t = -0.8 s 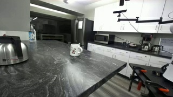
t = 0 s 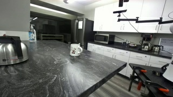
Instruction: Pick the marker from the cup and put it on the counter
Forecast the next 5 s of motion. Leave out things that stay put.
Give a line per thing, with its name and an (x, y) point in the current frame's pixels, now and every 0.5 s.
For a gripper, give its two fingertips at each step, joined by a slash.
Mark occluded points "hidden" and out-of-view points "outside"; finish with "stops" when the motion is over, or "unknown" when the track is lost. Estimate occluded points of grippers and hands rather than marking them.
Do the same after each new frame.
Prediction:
gripper: (120, 6)/(126, 2) (107, 19)/(109, 18) (95, 30)/(96, 30) (86, 35)/(89, 36) (80, 39)/(82, 39) (78, 42)/(79, 42) (78, 43)/(79, 44) (78, 43)/(79, 44) (78, 44)/(79, 45) stops

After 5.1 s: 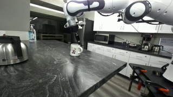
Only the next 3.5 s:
gray marker with orange cap: (76, 49) (76, 39) (71, 31) (61, 31) (60, 37) (62, 47) (71, 60) (71, 60)
gripper: (79, 44)/(79, 45) (80, 33)/(80, 34) (76, 26)/(77, 26) (67, 25)/(67, 24) (66, 34)/(67, 34) (68, 41)/(69, 41) (70, 41)/(72, 41) (70, 35)/(73, 34)

